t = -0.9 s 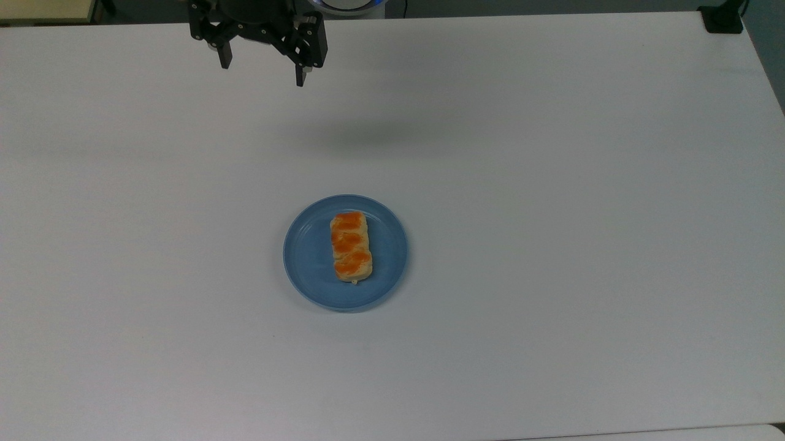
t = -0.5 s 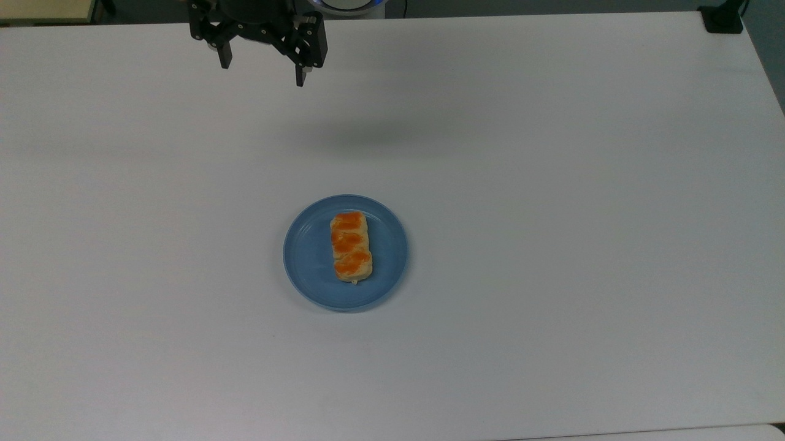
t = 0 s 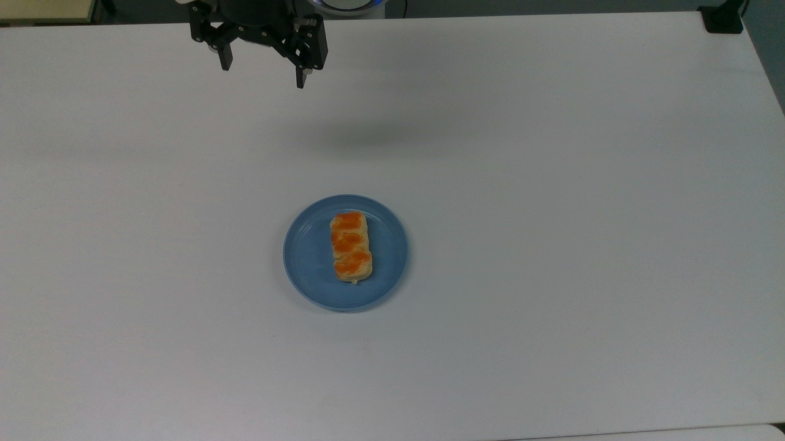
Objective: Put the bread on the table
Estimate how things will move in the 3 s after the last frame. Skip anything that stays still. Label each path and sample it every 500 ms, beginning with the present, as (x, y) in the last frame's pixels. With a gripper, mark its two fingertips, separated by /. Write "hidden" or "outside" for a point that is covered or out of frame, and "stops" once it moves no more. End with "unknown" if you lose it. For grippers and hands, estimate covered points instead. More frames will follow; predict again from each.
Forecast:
golden bread loaf: (351, 246) (351, 246) (351, 246) (354, 248) (386, 244) (448, 237) (491, 233)
black robot gripper: (226, 70)/(300, 87) (242, 112)/(315, 127) (300, 211)/(363, 218) (329, 248)/(376, 250) (364, 246)/(405, 244) (426, 240)/(467, 235) (469, 236)/(510, 233)

